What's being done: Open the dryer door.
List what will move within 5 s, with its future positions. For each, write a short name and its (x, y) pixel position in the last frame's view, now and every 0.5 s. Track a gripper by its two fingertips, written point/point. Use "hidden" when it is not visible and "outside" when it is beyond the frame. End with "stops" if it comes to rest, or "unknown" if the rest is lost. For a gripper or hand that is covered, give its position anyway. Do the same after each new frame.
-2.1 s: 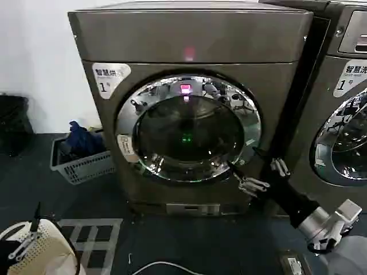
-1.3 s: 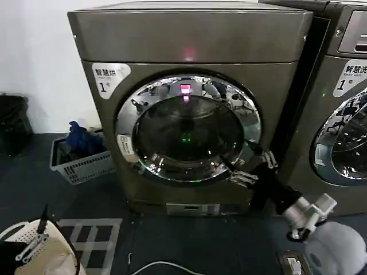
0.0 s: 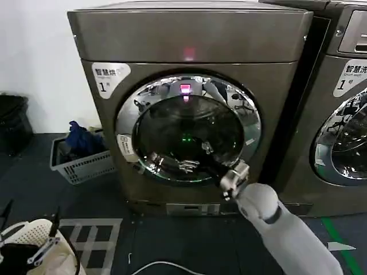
round chrome-rimmed dryer door: (188, 129) (188, 129) (188, 129) (188, 129) (186, 129) (183, 130) (184, 138) (186, 148) (188, 158) (193, 168) (197, 176)
left gripper: (59, 206)/(13, 199) (58, 208)/(11, 202) (57, 210)/(10, 204) (55, 210)/(6, 206) (54, 211)/(4, 207) (53, 212)/(4, 207) (59, 206)/(14, 197) (67, 197)/(27, 185) (75, 188)/(40, 173) (105, 178)/(77, 159) (143, 176)/(121, 156)
right gripper: (170, 153)/(192, 137) (153, 148)/(174, 134) (137, 147)/(159, 133) (124, 149)/(143, 133) (114, 152)/(134, 134) (106, 158)/(127, 136) (117, 178)/(130, 150) (132, 202)/(136, 167) (147, 226)/(142, 184) (179, 238)/(177, 192) (258, 211)/(279, 176)

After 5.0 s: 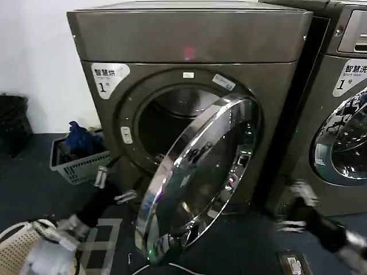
round chrome-rimmed dryer door: (197, 176) (201, 181) (229, 188) (267, 196) (320, 196) (329, 180) (329, 168) stops
left gripper: (143, 176)/(121, 156) (177, 184)/(158, 156) (206, 185)/(188, 156) (238, 185)/(220, 154) (279, 186)/(261, 158) (306, 188)/(292, 158) (320, 188)/(310, 158) (307, 198)/(294, 167) (251, 203)/(236, 174) (178, 200)/(172, 174) (115, 207)/(119, 191)

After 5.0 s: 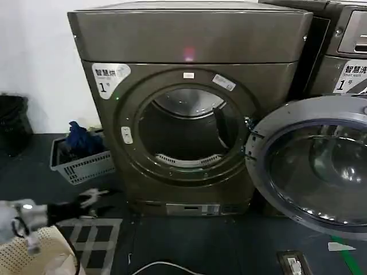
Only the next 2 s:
left gripper: (115, 207)/(119, 191) (71, 208)/(74, 205) (47, 223)/(49, 220) (47, 229)/(50, 225) (46, 231)/(49, 226)

